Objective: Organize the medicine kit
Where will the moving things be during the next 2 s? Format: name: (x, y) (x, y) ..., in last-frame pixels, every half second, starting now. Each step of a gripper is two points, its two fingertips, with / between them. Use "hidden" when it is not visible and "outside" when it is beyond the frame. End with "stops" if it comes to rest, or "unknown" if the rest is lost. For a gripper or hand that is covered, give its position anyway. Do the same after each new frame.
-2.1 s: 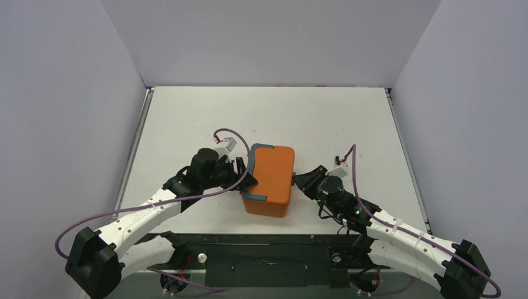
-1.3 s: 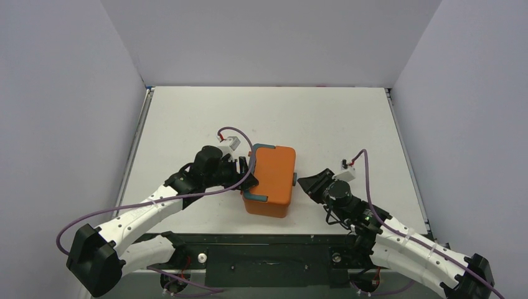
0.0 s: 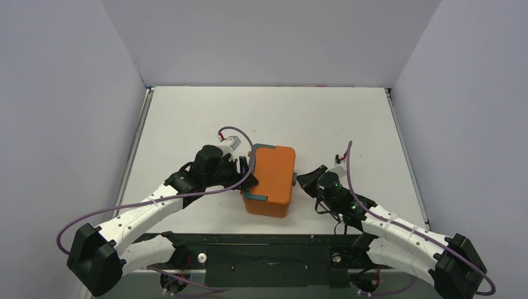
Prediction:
robot's left gripper: (247, 181)/(257, 183) (247, 181)/(257, 183) (241, 179)/(254, 182) (217, 169)/(235, 172) (199, 163)/(218, 165)
robot's right gripper: (297, 177)/(297, 177) (296, 177)/(296, 177) (304, 179)/(306, 181) (305, 167)/(320, 172) (320, 158)/(340, 163)

